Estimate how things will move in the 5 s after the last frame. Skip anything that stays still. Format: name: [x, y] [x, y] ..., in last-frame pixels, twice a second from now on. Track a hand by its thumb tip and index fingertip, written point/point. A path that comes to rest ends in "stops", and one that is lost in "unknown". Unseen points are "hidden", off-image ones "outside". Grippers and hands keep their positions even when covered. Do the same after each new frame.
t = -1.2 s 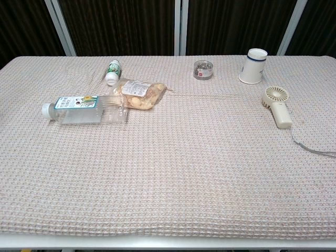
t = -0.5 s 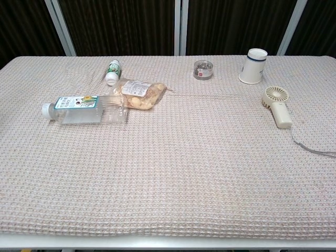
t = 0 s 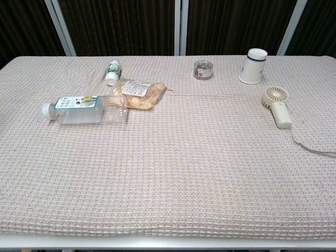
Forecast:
right robot hand: outside outside [332, 113]/[314, 82] [323, 125]/[290, 100] [314, 125]/[283, 102] [312, 125]/[281, 102] [314, 127]/[282, 102] [316, 117]/[286, 93] outside outside outside

